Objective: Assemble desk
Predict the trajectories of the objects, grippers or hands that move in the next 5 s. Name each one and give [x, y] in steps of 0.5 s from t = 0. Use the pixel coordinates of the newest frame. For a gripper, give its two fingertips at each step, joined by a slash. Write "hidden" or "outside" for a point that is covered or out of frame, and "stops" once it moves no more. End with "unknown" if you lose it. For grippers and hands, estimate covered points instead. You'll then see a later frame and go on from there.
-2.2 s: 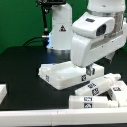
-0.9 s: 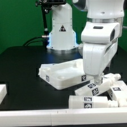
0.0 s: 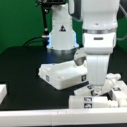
white desk leg: [94, 89] [94, 89] [83, 75] [71, 67] [57, 67] [44, 66] [32, 67] [23, 71] [12, 75] stops
gripper: [99, 91]/[99, 81] [98, 93]/[99, 83] [98, 88]/[99, 84] [79, 71]/[79, 67] [74, 72]/[74, 68] [51, 64]/[51, 60] [29, 65]/[25, 62] [28, 67]/[23, 64] [18, 73]/[14, 71] [19, 74]/[12, 68] [33, 69]/[33, 59]

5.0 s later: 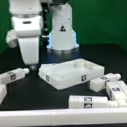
white desk leg: [92, 103] [92, 103] [92, 103] [92, 103] [92, 103] [92, 103] [91, 103] [91, 101] [80, 92] [60, 78] [44, 74]
white desk leg: [116, 93] [116, 93] [116, 93] [116, 93] [116, 93] [116, 93] [116, 93] [116, 93] [113, 91] [109, 87] [109, 87]
white desk leg: [104, 82] [104, 82] [104, 82] [104, 82] [104, 82] [104, 82] [104, 82] [104, 82] [102, 80] [98, 78] [98, 78]
gripper: [33, 69]/[33, 59] [38, 70]/[39, 61] [62, 80]/[63, 70] [63, 82]/[65, 72] [72, 96]/[75, 83] [73, 97]/[75, 85] [75, 105]/[78, 92] [76, 108]/[78, 94] [71, 101]/[72, 95] [45, 80]/[43, 77] [35, 78]/[29, 75]

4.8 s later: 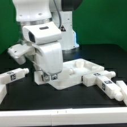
white desk leg: [54, 75] [33, 72] [23, 73] [22, 75] [24, 79] [25, 81] [25, 82] stops
gripper: [43, 80]/[39, 77] [32, 77]/[25, 75] [24, 77]/[15, 77] [23, 78]/[14, 77] [26, 84]/[18, 83] [26, 85]/[18, 84] [27, 77]/[9, 74] [51, 68]/[35, 62] [51, 70]/[42, 63] [77, 71]/[81, 63] [74, 71]/[86, 64]

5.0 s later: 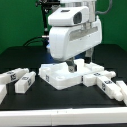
white desk leg: [109, 87] [109, 87] [109, 87] [109, 87] [109, 87] [109, 85] [111, 74] [116, 56] [117, 57] [119, 58] [122, 64]
gripper: [74, 71]/[86, 64] [96, 75]/[117, 70] [104, 76]/[123, 71] [101, 79]/[118, 74] [95, 87]/[113, 81] [100, 85]/[108, 83] [102, 75]/[109, 73] [108, 55]/[116, 53] [110, 54]/[117, 53] [112, 55]/[119, 53] [117, 61]/[124, 60]

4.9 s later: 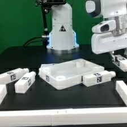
white desk leg: [123, 63] [120, 66] [118, 68] stops
white desk top: [72, 73] [72, 73] [72, 73] [72, 73] [72, 73] [72, 73] [72, 73] [72, 73] [72, 73] [70, 73] [68, 72]
gripper: [117, 61]/[124, 59] [115, 63]/[122, 62] [112, 65]/[119, 64] [110, 66]/[121, 63] [105, 56]/[119, 52] [109, 59]/[116, 55] [111, 64]/[110, 59] [106, 73]/[105, 66] [107, 75]/[107, 68] [105, 78]/[106, 70] [101, 82]/[102, 74]

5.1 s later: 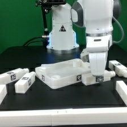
white desk leg: [98, 77] [101, 72] [100, 61] [101, 62] [98, 62] [105, 60] [106, 63] [104, 67] [103, 69] stops
white desk top: [67, 72] [65, 71] [65, 71] [65, 71] [65, 71] [65, 71] [65, 71] [65, 71] [63, 72] [62, 72] [62, 72]
gripper: [101, 81]/[102, 75] [103, 73]/[102, 70] [104, 63]/[100, 61] [106, 63]/[99, 62] [103, 63]/[95, 62] [112, 60]/[104, 60] [112, 63]/[105, 62] [109, 68]/[102, 67] [108, 70]/[98, 68] [108, 64]/[91, 60] [103, 63]/[86, 59]

